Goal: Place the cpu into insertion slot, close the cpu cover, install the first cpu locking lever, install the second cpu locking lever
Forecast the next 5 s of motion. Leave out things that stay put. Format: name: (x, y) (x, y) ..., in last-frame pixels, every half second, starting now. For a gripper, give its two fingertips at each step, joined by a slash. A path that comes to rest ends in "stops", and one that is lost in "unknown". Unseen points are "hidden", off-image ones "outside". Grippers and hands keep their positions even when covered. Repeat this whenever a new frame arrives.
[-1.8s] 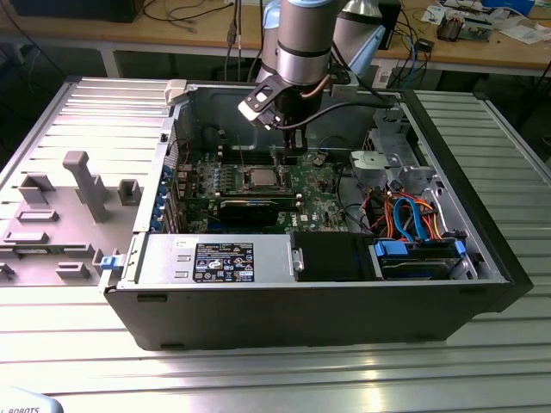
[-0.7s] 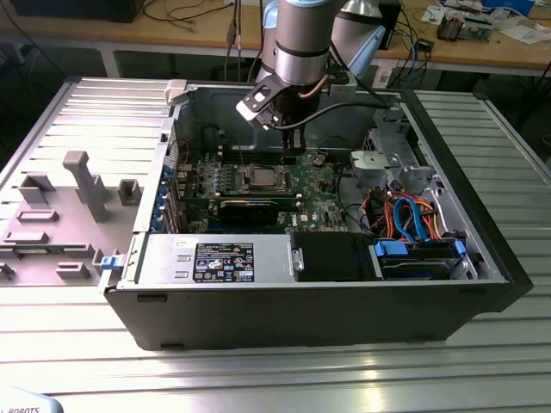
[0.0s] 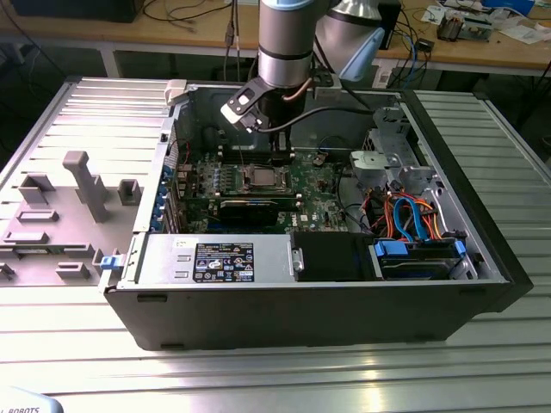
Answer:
metal cpu locking lever: (275, 170) (274, 171) (271, 173) (267, 177) (264, 181) (263, 185) stops
gripper: (278, 165)/(278, 165) (272, 166)/(272, 166) (267, 167)/(267, 167) (260, 169)/(260, 169) (254, 173)/(254, 173) (252, 177)/(252, 177) stops

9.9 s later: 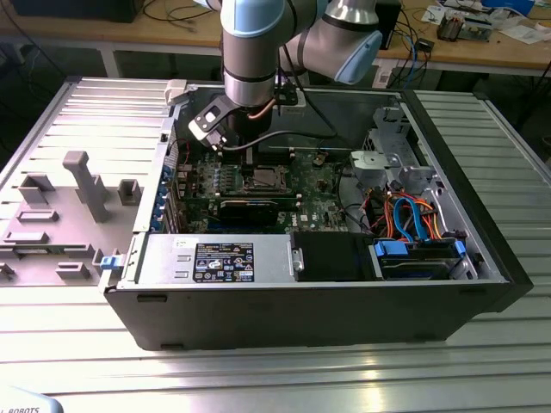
gripper: (247, 176)/(247, 175) (247, 174)/(247, 174) (247, 173)/(247, 173) (254, 173)/(254, 173) (265, 174)/(265, 174) stops

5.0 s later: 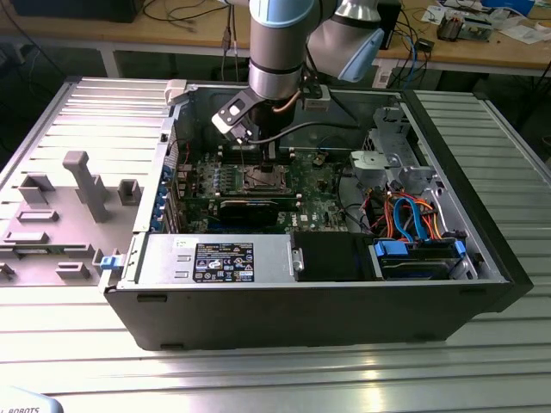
gripper: (266, 171)/(266, 171) (267, 170)/(266, 169) (267, 169)/(267, 169) (267, 167)/(267, 167) (267, 165)/(267, 165) (267, 164)/(267, 163) (267, 161)/(267, 161) (267, 159)/(267, 158) (267, 156)/(267, 156) stops

